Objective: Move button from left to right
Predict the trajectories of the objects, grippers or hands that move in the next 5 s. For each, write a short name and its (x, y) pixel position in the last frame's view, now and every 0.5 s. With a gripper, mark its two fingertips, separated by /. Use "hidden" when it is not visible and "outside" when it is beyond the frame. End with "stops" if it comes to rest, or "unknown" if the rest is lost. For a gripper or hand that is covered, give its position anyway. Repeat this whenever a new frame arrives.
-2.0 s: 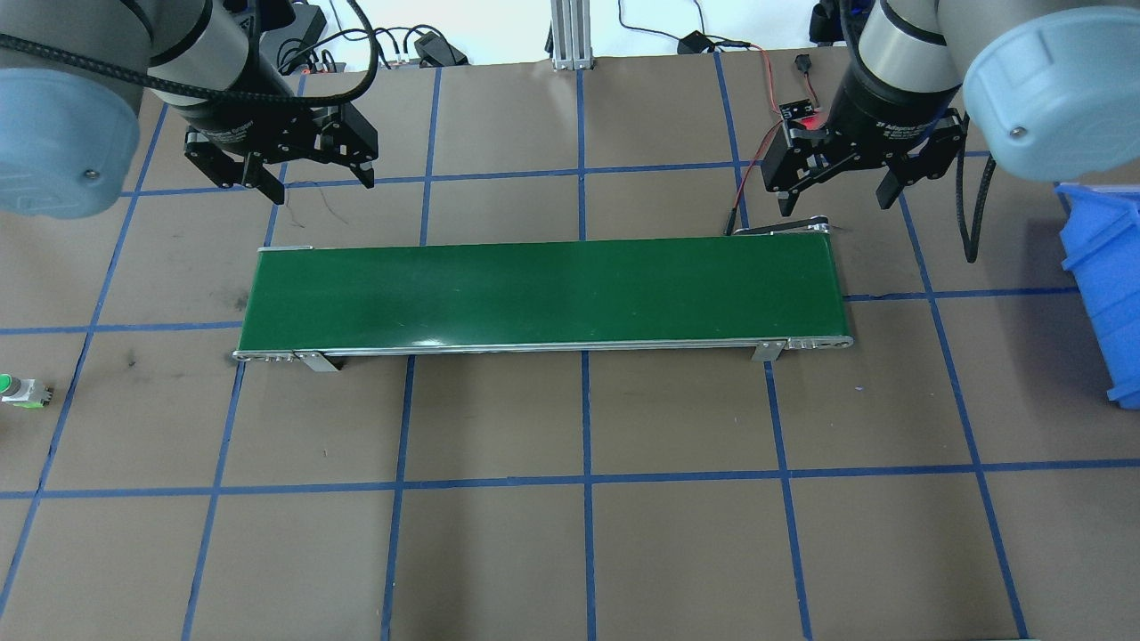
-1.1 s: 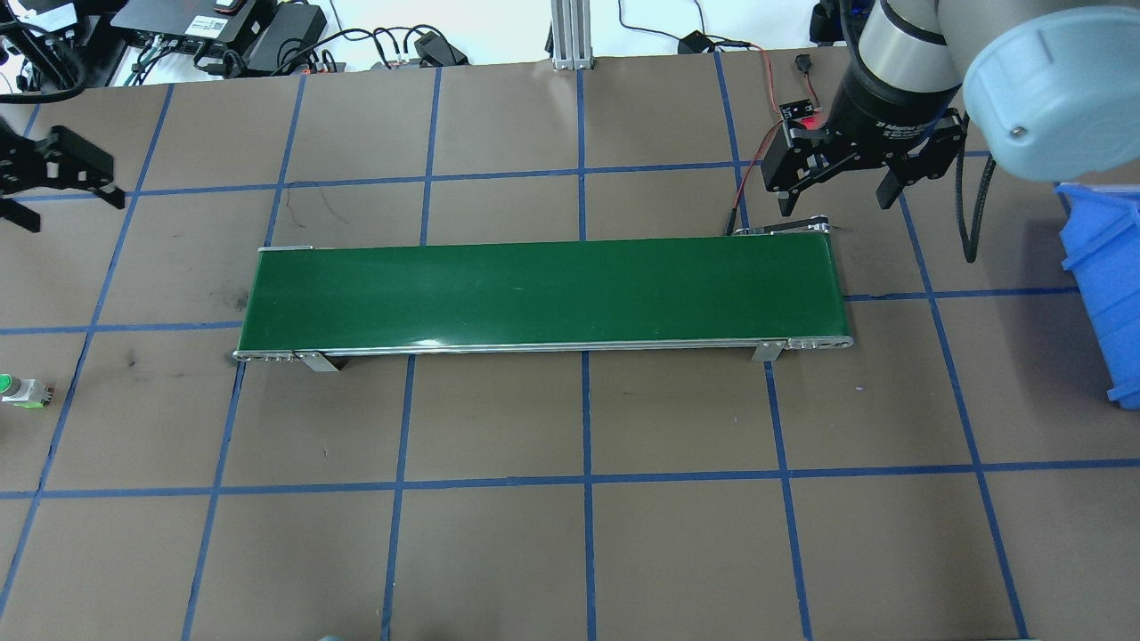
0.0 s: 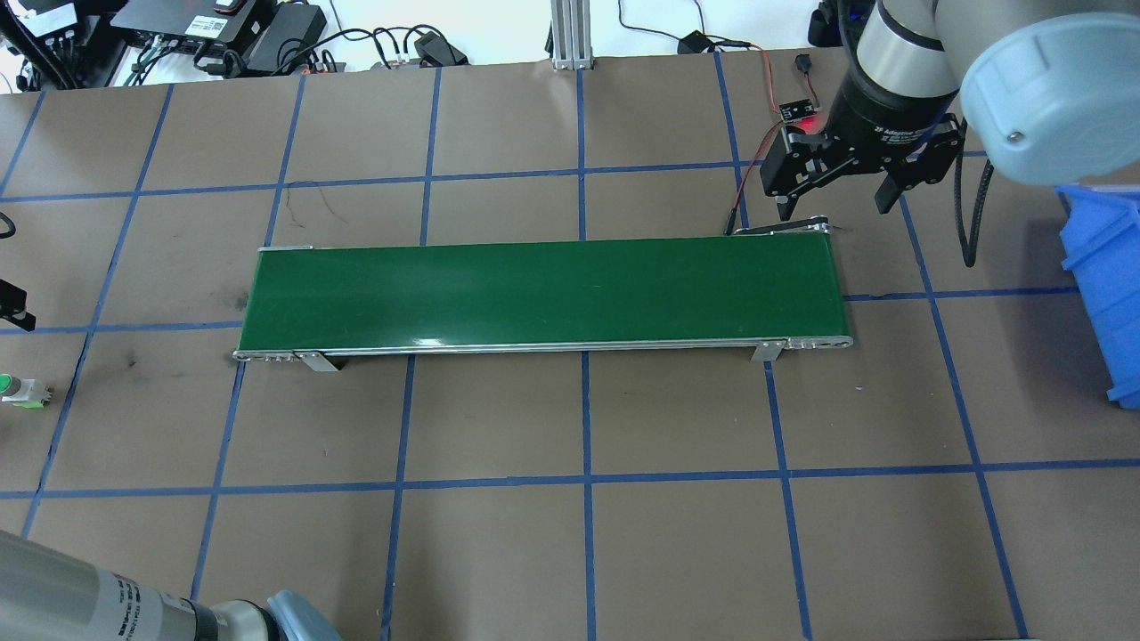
green push button: (23, 390) (23, 390) (23, 390) (23, 390) (12, 386) (15, 338) (109, 269) (211, 243) (253, 251) (255, 280) (261, 285)
robot's left gripper: outside/(27, 324) outside/(42, 349) outside/(49, 379) (21, 394)/(21, 394) (15, 390)/(15, 390) outside (124, 258)/(124, 258) (221, 241)/(221, 241) (259, 255)/(259, 255) (250, 284)/(266, 284) (225, 284)/(289, 281)

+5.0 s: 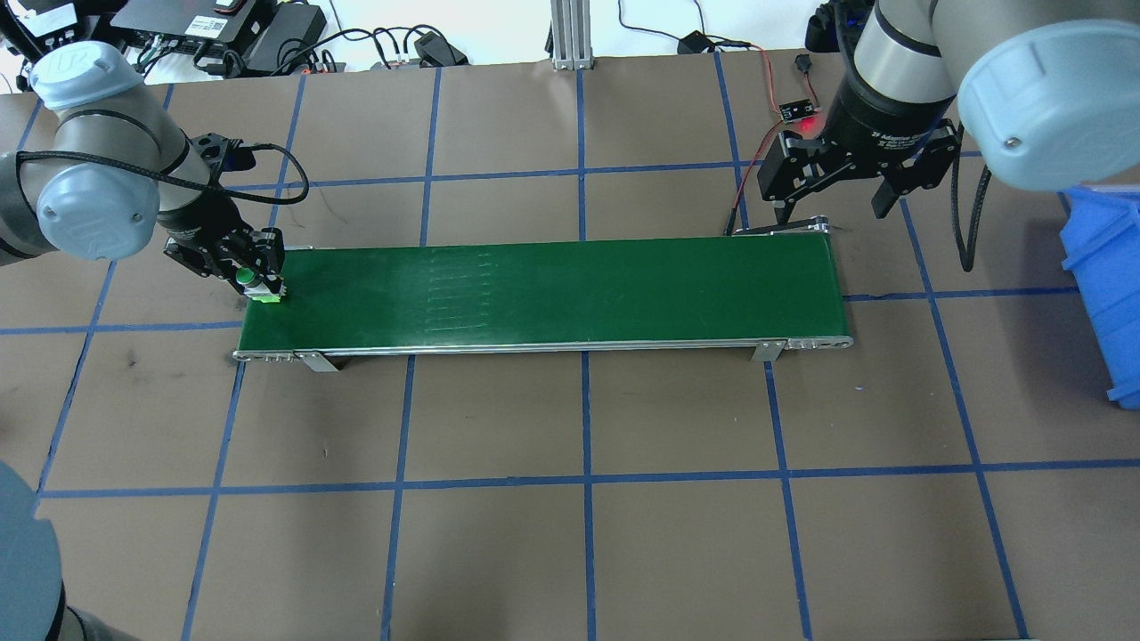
green push button: (258, 285) (291, 283) (325, 282) (357, 281) (391, 280) (427, 279) (462, 277) (495, 276) (531, 276) (570, 275) (606, 274)
robot's left gripper: (224, 284)/(289, 281) (226, 270)/(293, 266) (223, 265)/(301, 256) (232, 250)/(314, 245) (224, 247)/(307, 243) (219, 252)/(303, 248) (218, 251)/(302, 247) (218, 254)/(302, 250) (218, 252)/(302, 248) (204, 255)/(288, 249) (201, 254)/(285, 248)
robot's right gripper: (782, 218)/(875, 212) (782, 218)/(875, 212) (782, 218)/(875, 212) (782, 218)/(874, 213) (783, 212)/(875, 207) (773, 212)/(862, 209) (749, 224)/(831, 224) (714, 235)/(785, 237) (694, 234)/(763, 241) stops

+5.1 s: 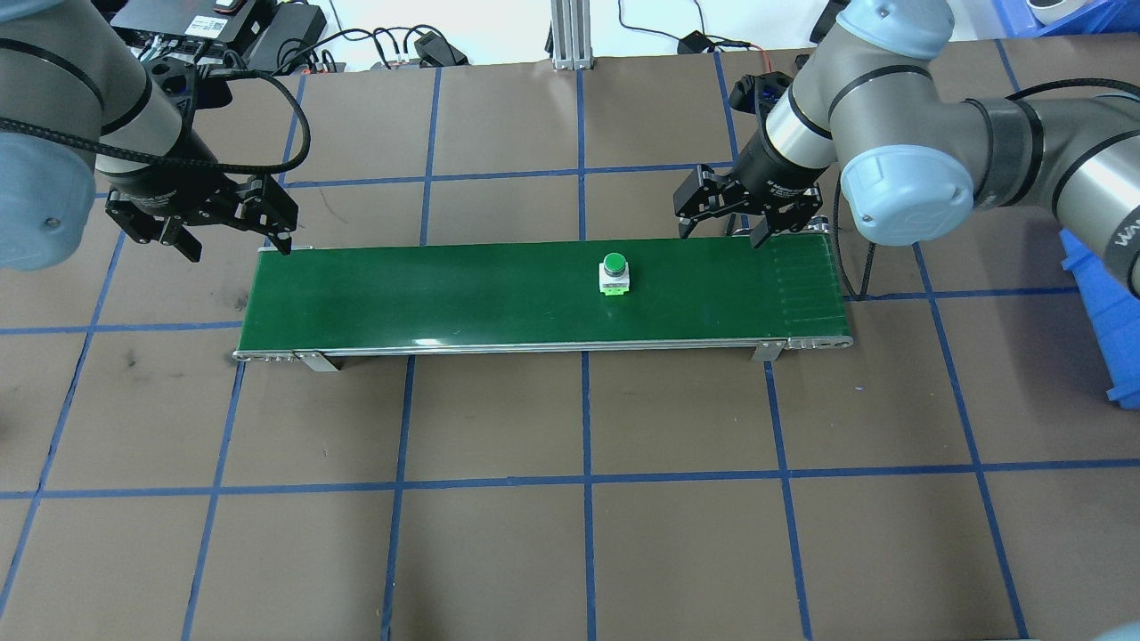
green push button: (613, 274) (650, 272) (688, 272) (725, 270) (777, 253) (900, 200) hidden hidden hidden hidden hidden
robot's left gripper: (201, 254)/(285, 248) (195, 256)/(279, 249) (193, 258)/(277, 250) (185, 255)/(269, 246) stops
robot's right gripper: (683, 233)/(751, 243) (669, 233)/(735, 245) (665, 245)/(723, 255) (719, 272)/(720, 272) (749, 260)/(749, 260) (880, 193)/(880, 193) (1084, 193)/(1084, 193) outside outside outside outside

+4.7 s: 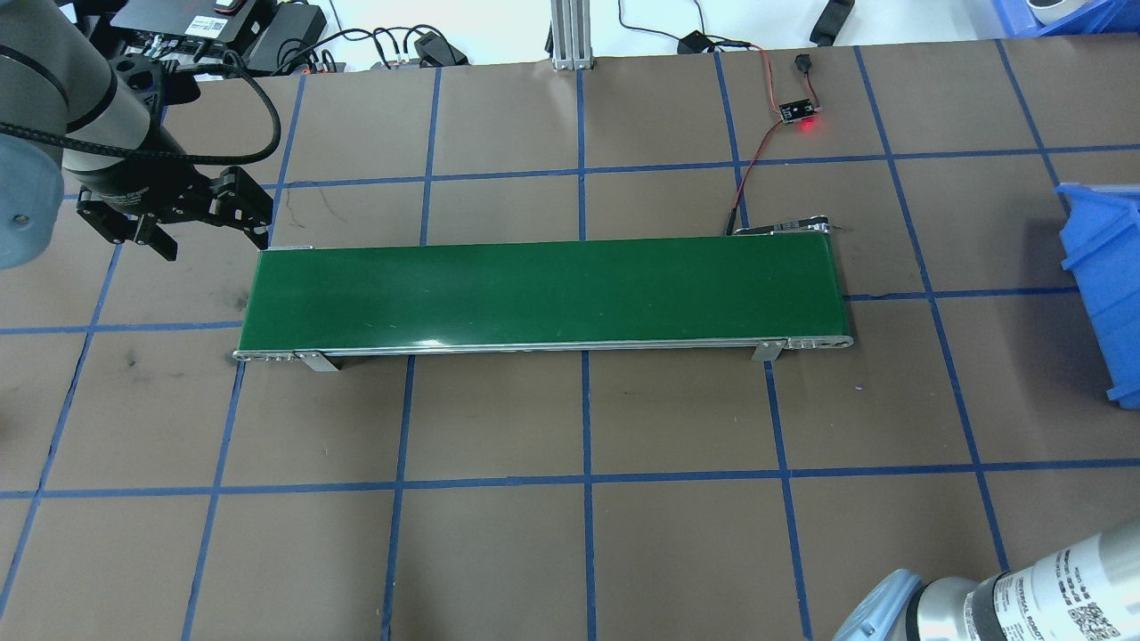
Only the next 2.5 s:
robot's right gripper: outside outside (1137, 163)/outside (999, 152)/(1094, 134) (880, 177)/(982, 176) (815, 197)/(919, 194)

